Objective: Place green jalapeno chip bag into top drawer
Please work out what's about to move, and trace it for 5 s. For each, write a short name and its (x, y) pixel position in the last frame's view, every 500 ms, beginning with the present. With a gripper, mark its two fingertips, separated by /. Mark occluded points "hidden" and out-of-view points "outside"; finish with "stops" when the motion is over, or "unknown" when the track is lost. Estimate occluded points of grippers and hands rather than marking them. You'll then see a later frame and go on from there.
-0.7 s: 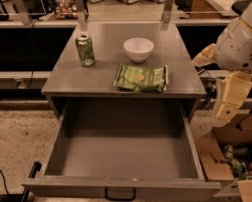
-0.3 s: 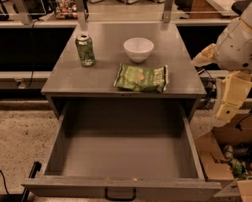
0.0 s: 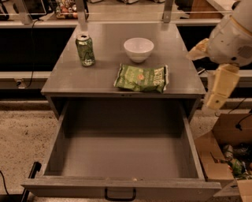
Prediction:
green jalapeno chip bag: (142, 78) (142, 78) (142, 78) (142, 78) (141, 80) (139, 82) (135, 85) (125, 94) (113, 116) (117, 119) (135, 131)
robot gripper with yellow fingers: (187, 57)/(207, 113) (178, 55)/(191, 106) (166, 59)/(173, 104) (158, 68)/(163, 104) (153, 76)/(156, 99) (151, 81)/(151, 92) (148, 80)/(148, 88) (140, 83)/(140, 91) (130, 104)/(130, 112) (133, 107)/(133, 115) (148, 118)/(148, 126)

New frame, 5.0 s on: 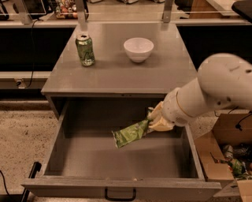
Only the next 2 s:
green jalapeno chip bag: (135, 131) (138, 130) (141, 130) (143, 138) (144, 147)
robot gripper with yellow fingers: (148, 118)/(148, 126) (151, 119)/(150, 127) (153, 120)/(153, 127) (159, 110)/(156, 136) (165, 100)/(158, 145)

